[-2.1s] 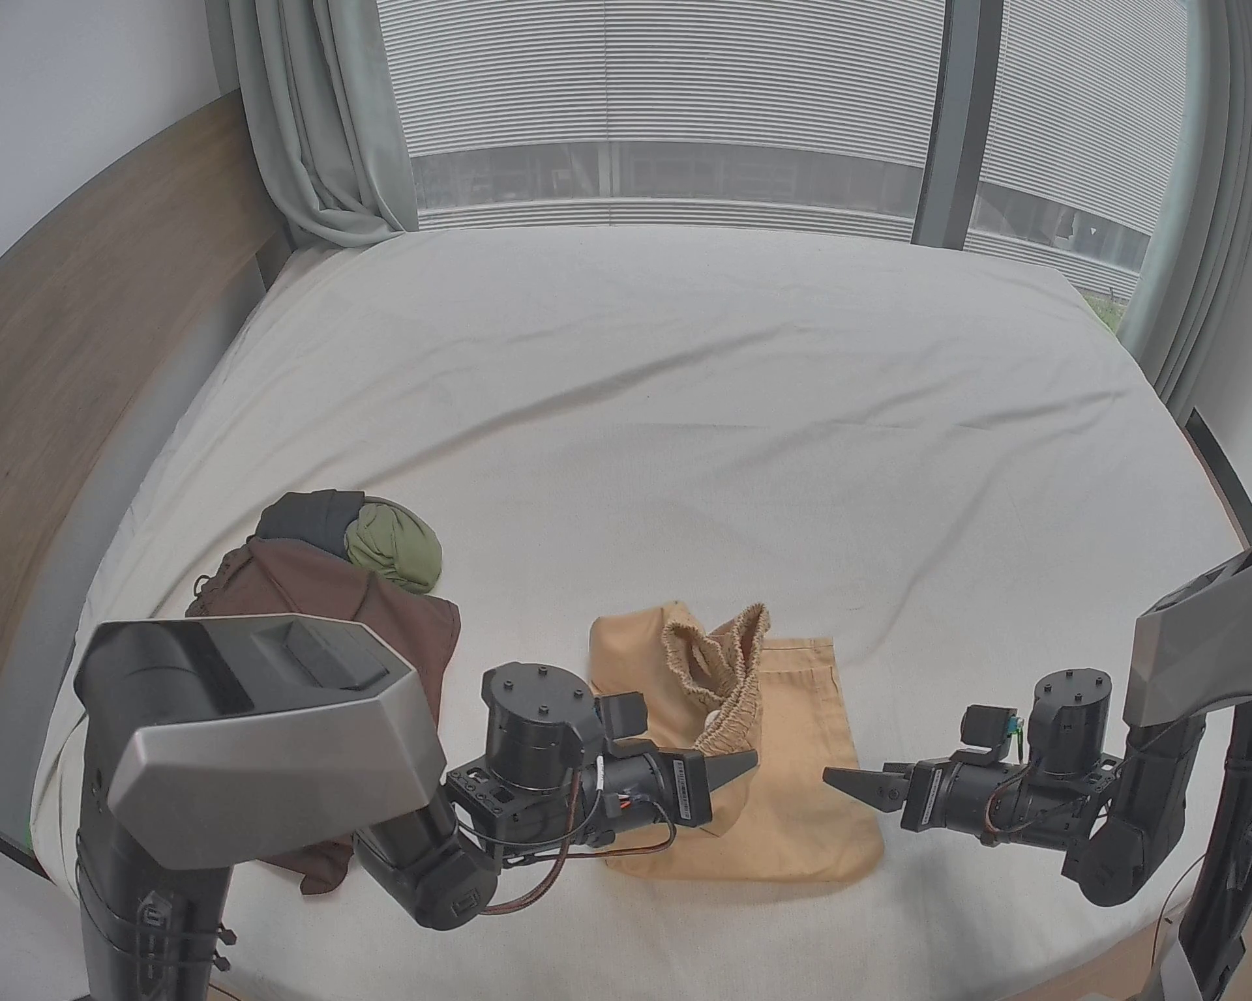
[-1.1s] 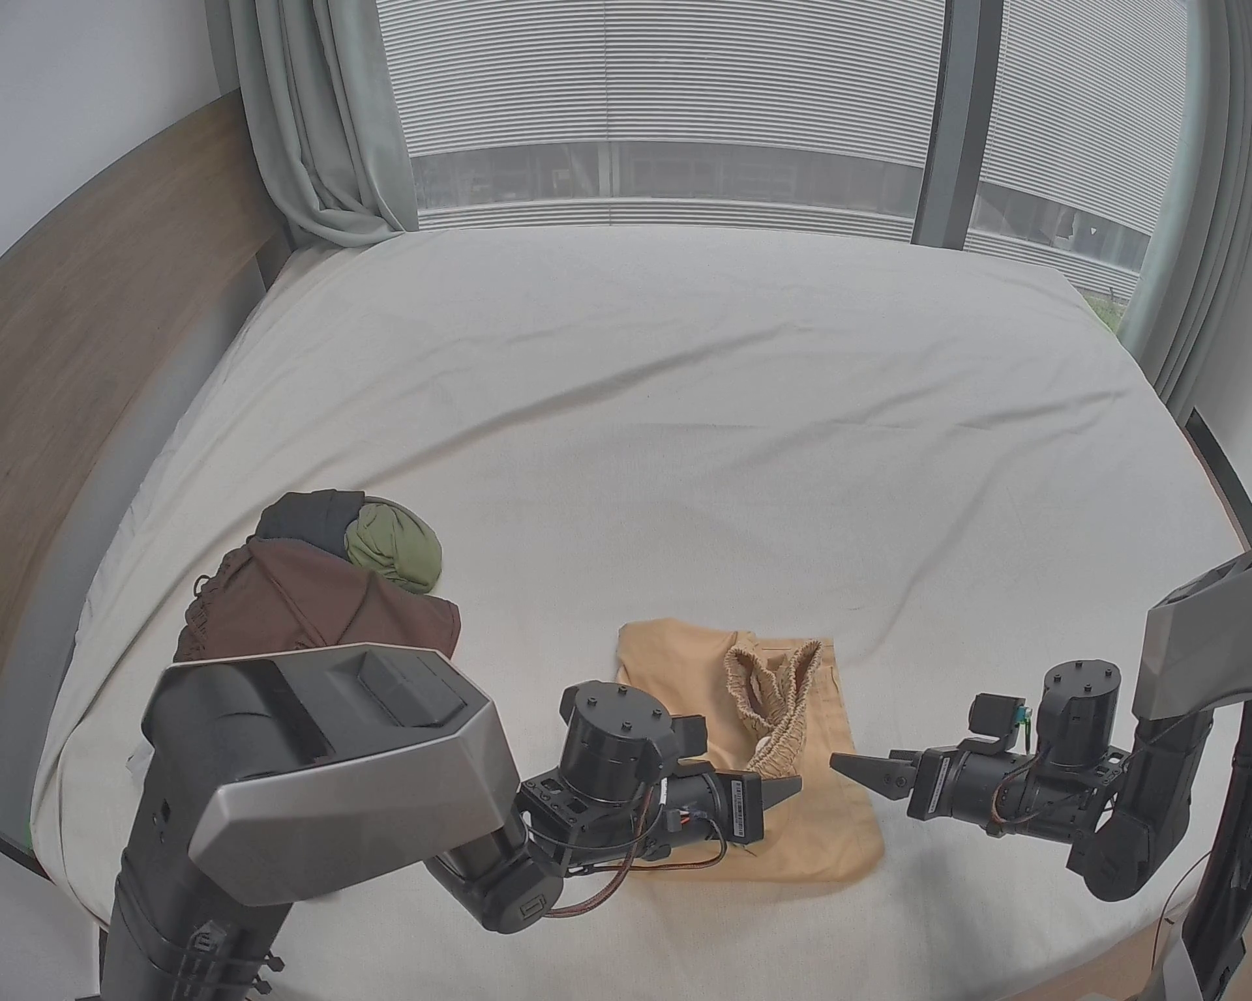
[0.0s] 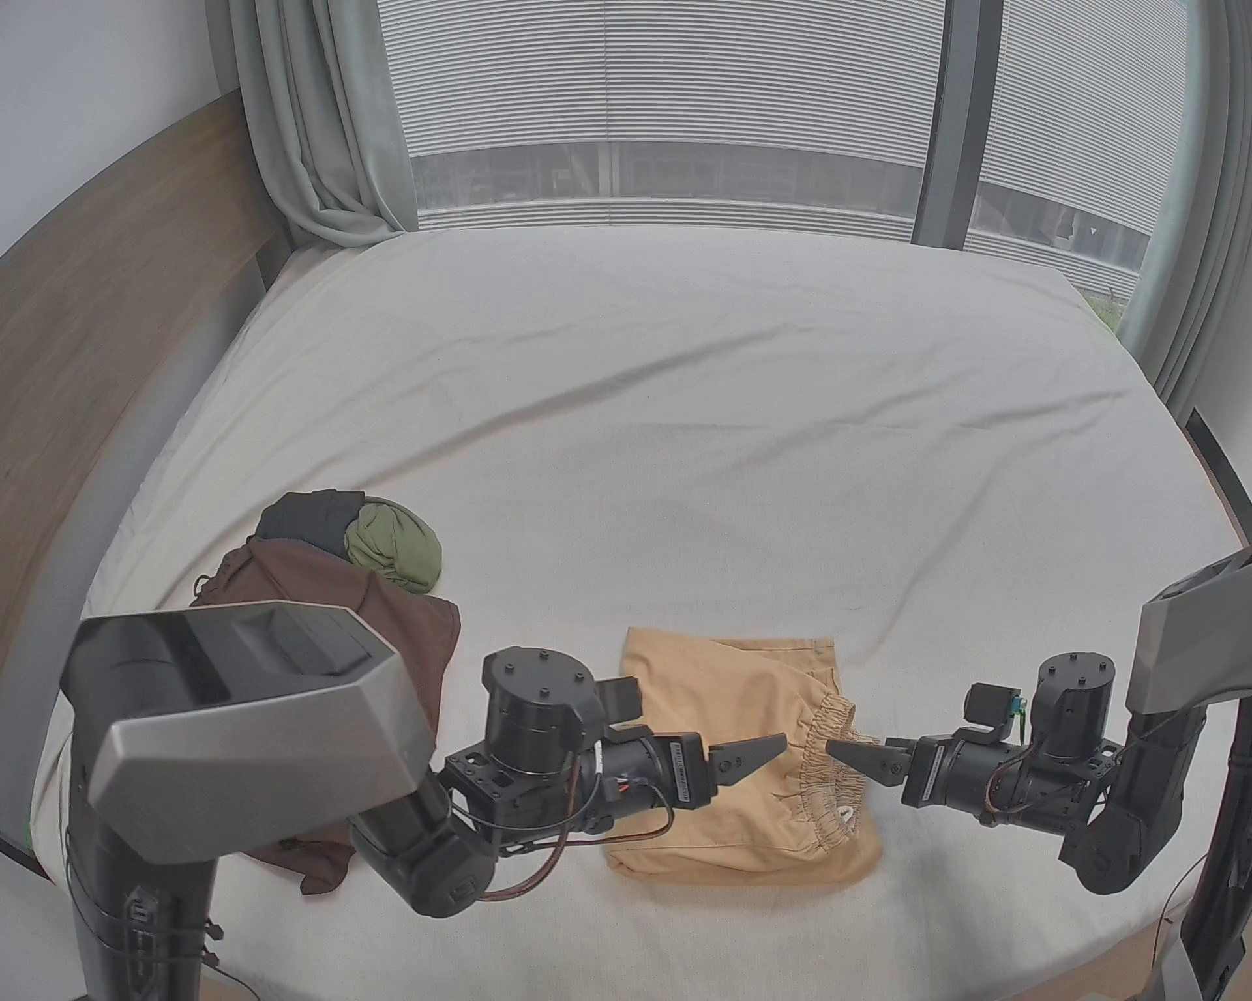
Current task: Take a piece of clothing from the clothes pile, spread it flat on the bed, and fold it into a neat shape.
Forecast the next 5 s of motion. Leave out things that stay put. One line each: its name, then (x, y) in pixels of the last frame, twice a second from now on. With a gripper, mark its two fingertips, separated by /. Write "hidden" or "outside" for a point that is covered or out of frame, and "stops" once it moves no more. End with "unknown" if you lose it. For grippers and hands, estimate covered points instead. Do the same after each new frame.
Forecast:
robot's left gripper: (701, 738)/(782, 738) (600, 742)/(675, 735) (498, 690)/(552, 680) (495, 690)/(548, 680) (499, 696)/(551, 686) stops
robot's right gripper: (833, 740)/(890, 738) (824, 727)/(883, 729) (808, 706)/(867, 711) (793, 700)/(850, 708) (838, 696)/(843, 696) (849, 696)/(855, 698) (836, 739)/(896, 746) (821, 789)/(882, 793) (787, 814)/(846, 824) (779, 816)/(835, 828) (797, 818)/(810, 820)

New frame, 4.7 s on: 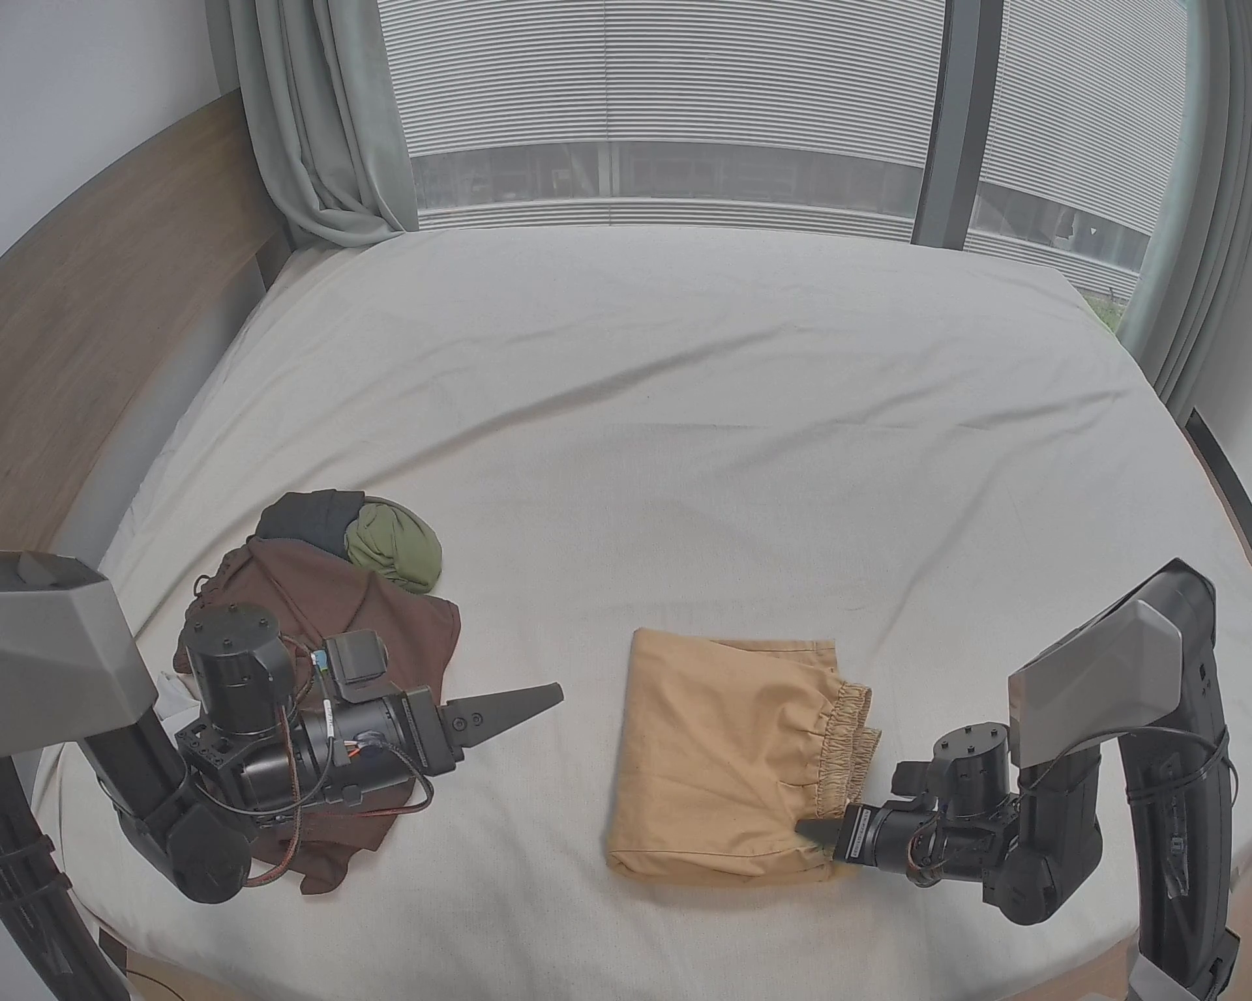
tan shorts: (741, 757) (734, 753) (736, 727) (721, 686) (707, 645) (690, 603) (673, 561) (661, 542) (640, 491) (648, 570) (656, 607)
robot's left gripper: (503, 700)/(556, 692) (502, 693)/(554, 685) (498, 686)/(552, 680) (499, 680)/(552, 674) (495, 677)/(547, 670) (478, 671)/(529, 662) (475, 669)/(526, 659) (473, 668)/(523, 658) stops
robot's right gripper: (801, 822)/(817, 825) (794, 800)/(806, 802) (794, 727)/(805, 730) (775, 671)/(785, 673) (759, 586)/(768, 592) (734, 486)/(744, 495) (706, 501)/(717, 509) (696, 479)/(707, 488) (675, 430)/(686, 439) (684, 578)/(695, 583) (725, 628)/(736, 633)

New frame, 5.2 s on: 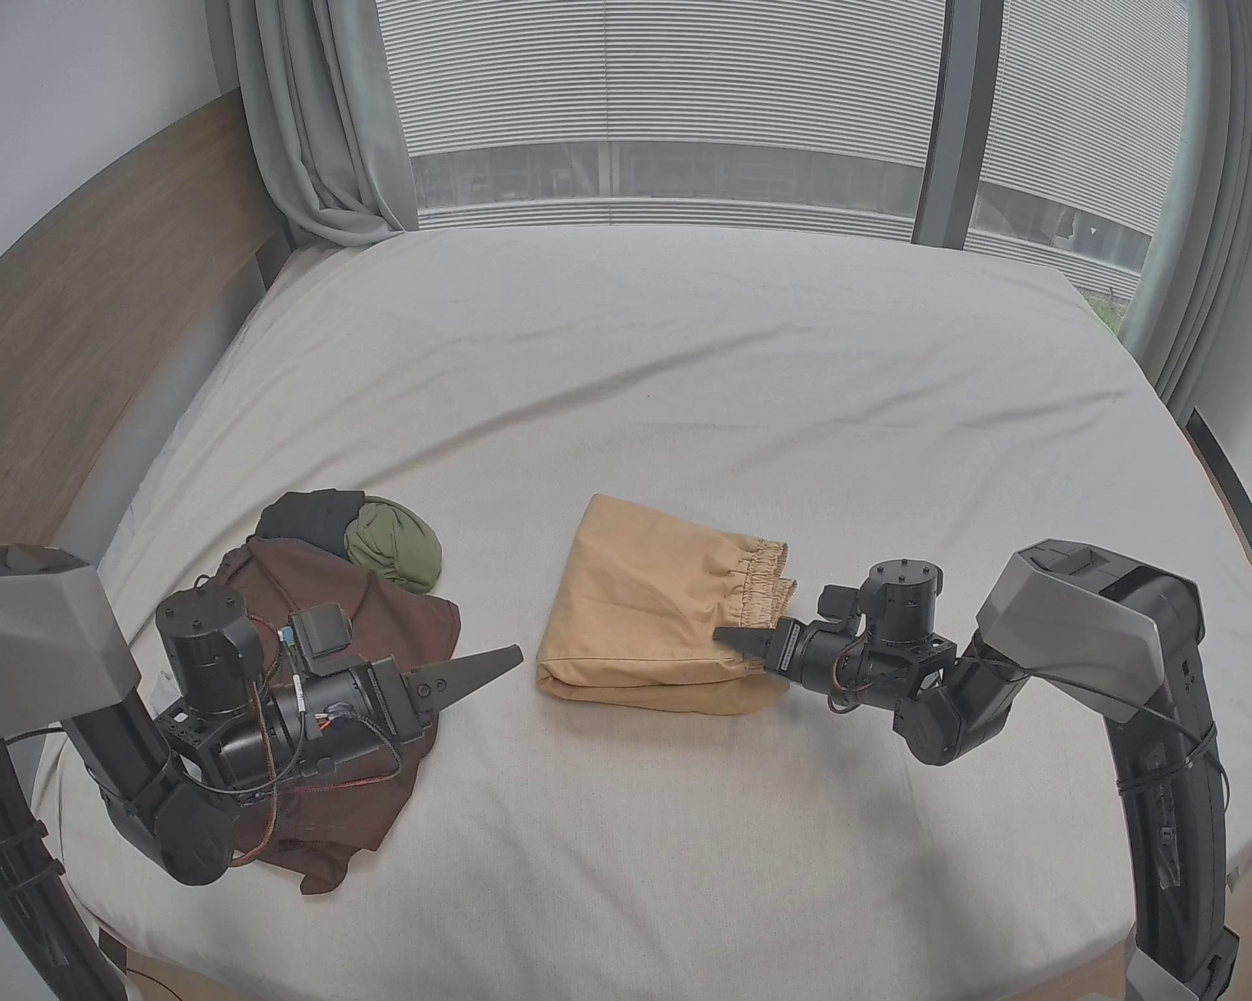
robot's left gripper: (466, 664)/(515, 654) (465, 661)/(514, 651) (465, 659)/(514, 648) (465, 660)/(514, 649) (468, 650)/(514, 639) (460, 633)/(502, 642) (441, 708)/(497, 802) (454, 768)/(506, 919) (267, 742)/(326, 870) (152, 838)/(217, 953) (66, 834)/(155, 896)
robot's right gripper: (721, 629)/(745, 640) (766, 579)/(813, 606) (714, 561)/(767, 585) (690, 616)/(747, 632) (693, 626)/(752, 641) (767, 561)/(830, 568) (944, 581)/(1009, 568) (1073, 604)/(1126, 577) (1155, 747)/(1194, 683) (1184, 815)/(1241, 779) (1202, 812)/outside

